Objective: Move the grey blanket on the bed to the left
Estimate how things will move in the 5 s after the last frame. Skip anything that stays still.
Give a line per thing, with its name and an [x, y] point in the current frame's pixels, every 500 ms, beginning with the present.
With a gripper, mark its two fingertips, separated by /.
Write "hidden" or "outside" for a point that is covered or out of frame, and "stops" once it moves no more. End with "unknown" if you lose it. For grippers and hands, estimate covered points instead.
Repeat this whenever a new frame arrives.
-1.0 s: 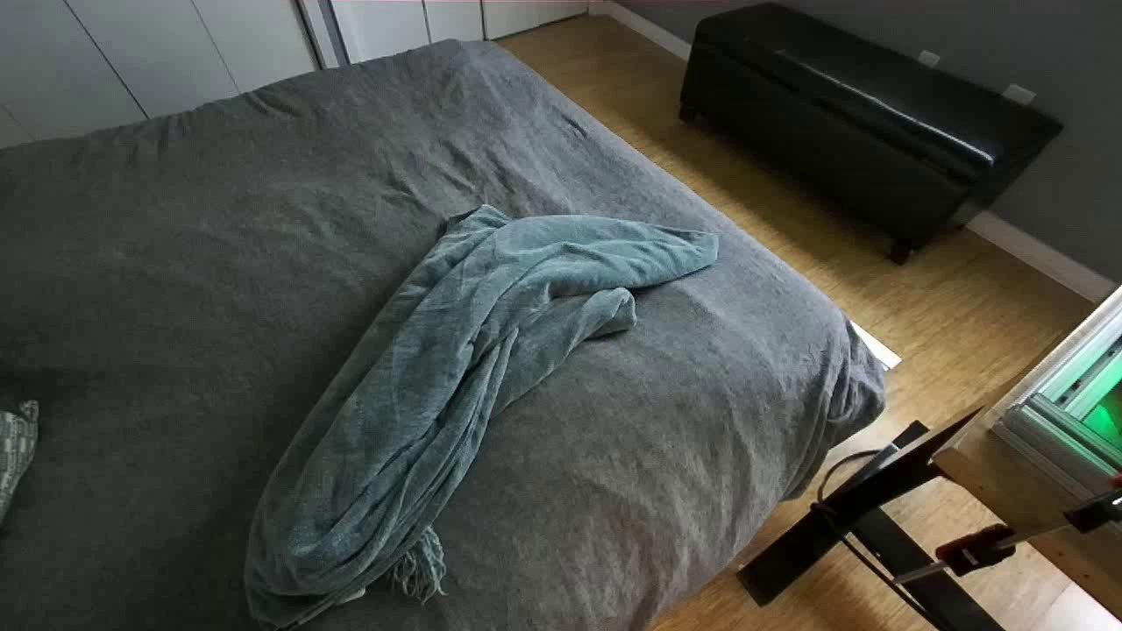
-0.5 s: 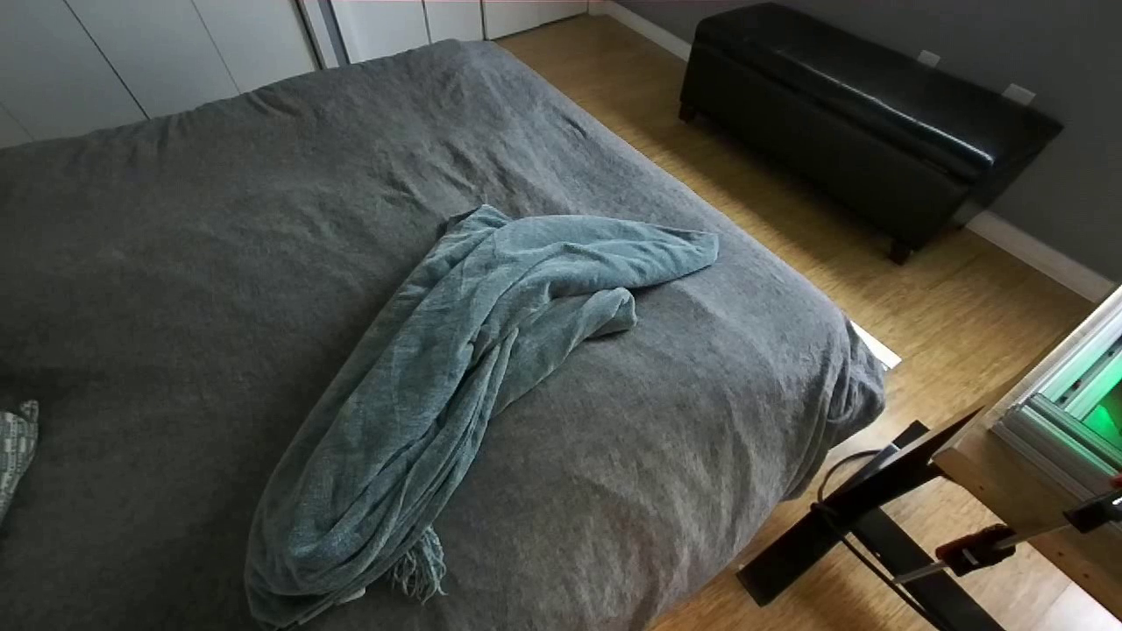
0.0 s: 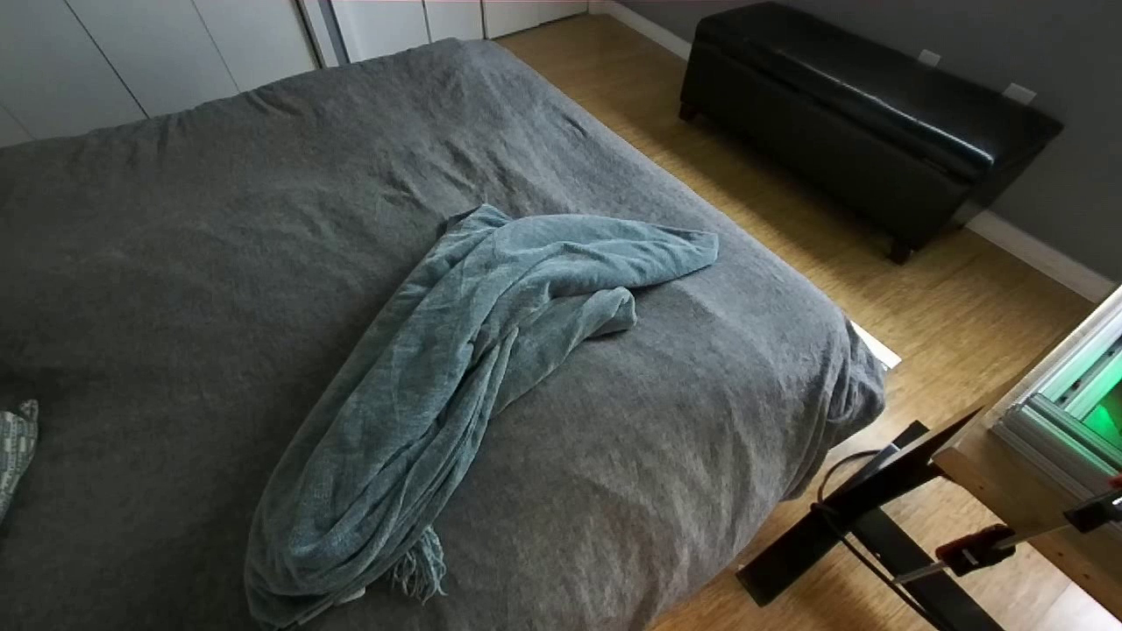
gripper: outside [799, 54]/[811, 94] [701, 117]/[724, 160] [677, 134]/[703, 177] [666, 185]/[696, 226] [645, 261]/[676, 302] [633, 266]/[663, 308] [616, 291]/[649, 331] [597, 294]/[629, 335] [575, 295]/[606, 334] [573, 305]/[588, 325]

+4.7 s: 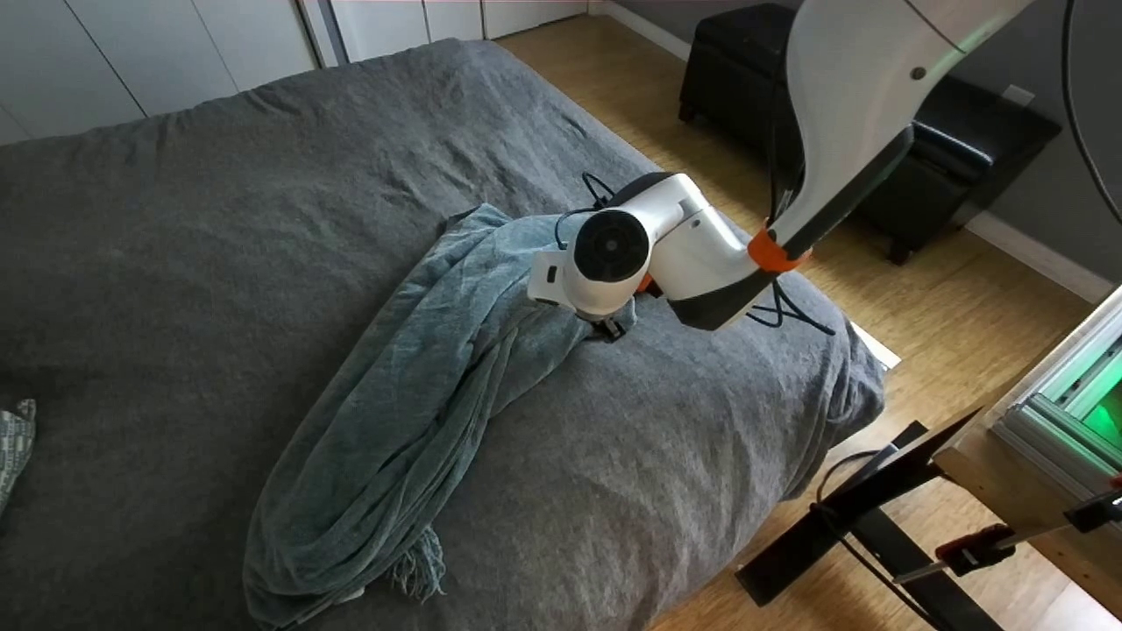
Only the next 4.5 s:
blue-grey fringed blanket: [445, 386] [445, 386] [446, 386] [454, 388] [465, 390] [476, 392] [488, 394] [499, 401] [510, 424] [505, 426]
gripper: [573, 297]/[596, 328] [574, 315]/[581, 325] [580, 318]/[584, 322] [611, 317]/[617, 321] [668, 333]/[675, 337] [704, 349]/[712, 353] [714, 356]/[722, 359] [727, 381]/[736, 384] [721, 388]/[753, 399] [690, 276]/[743, 312]

